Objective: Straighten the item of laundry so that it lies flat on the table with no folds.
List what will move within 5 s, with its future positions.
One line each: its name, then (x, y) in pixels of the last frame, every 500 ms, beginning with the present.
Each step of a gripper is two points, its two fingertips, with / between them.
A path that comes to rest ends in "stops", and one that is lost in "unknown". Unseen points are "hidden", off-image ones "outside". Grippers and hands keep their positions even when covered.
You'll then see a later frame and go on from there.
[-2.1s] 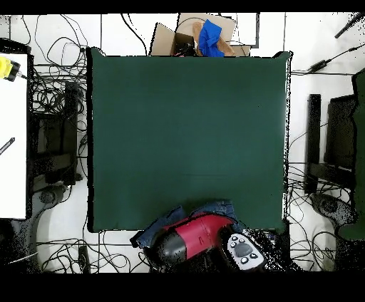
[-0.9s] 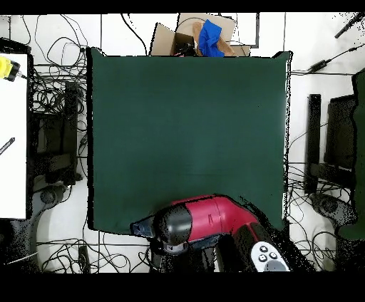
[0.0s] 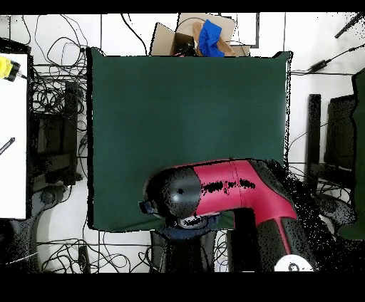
blue denim jeans: (179, 210) (176, 198) (168, 185) (159, 172) (154, 160) (150, 147) (146, 139) (142, 135) (139, 132) (137, 130) (135, 129)
gripper: (193, 204)/(193, 204) (197, 192)/(197, 192) (182, 184)/(182, 184) (162, 169)/(162, 169) (154, 154)/(154, 154) (151, 120)/(151, 120) (142, 112)/(142, 112) (135, 111)/(135, 111) (129, 112)/(142, 107) (129, 107)/(143, 102) (131, 97)/(145, 93)

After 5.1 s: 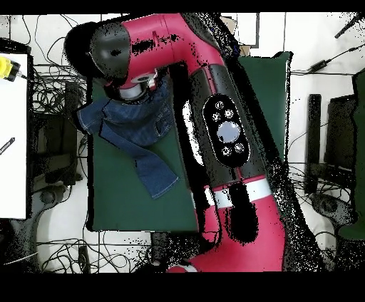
gripper: (132, 94)/(146, 90) (126, 93)/(141, 88) (159, 69)/(174, 65) (173, 77)/(186, 73) (184, 99)/(195, 96) (191, 114)/(201, 111) (180, 111)/(190, 107) (159, 115)/(169, 110) (147, 114)/(158, 109) (149, 113)/(160, 108) (153, 101)/(164, 97)

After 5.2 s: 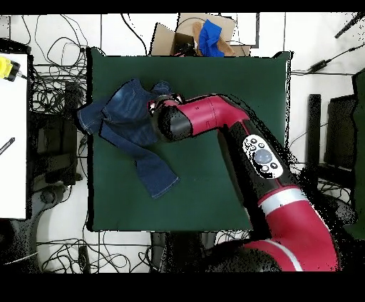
blue denim jeans: (135, 129) (136, 129) (136, 129) (136, 129) (136, 129) (138, 129) (151, 132) (168, 136) (175, 137) stops
gripper: (155, 100)/(166, 96) (156, 108)/(166, 105) (156, 109)/(166, 105) (160, 107)/(161, 107) (160, 107)/(160, 107) (163, 105)/(163, 105) (186, 114)/(186, 114) (229, 128)/(229, 128) (232, 130)/(232, 130) (232, 131)/(232, 131) (248, 141)/(248, 141)

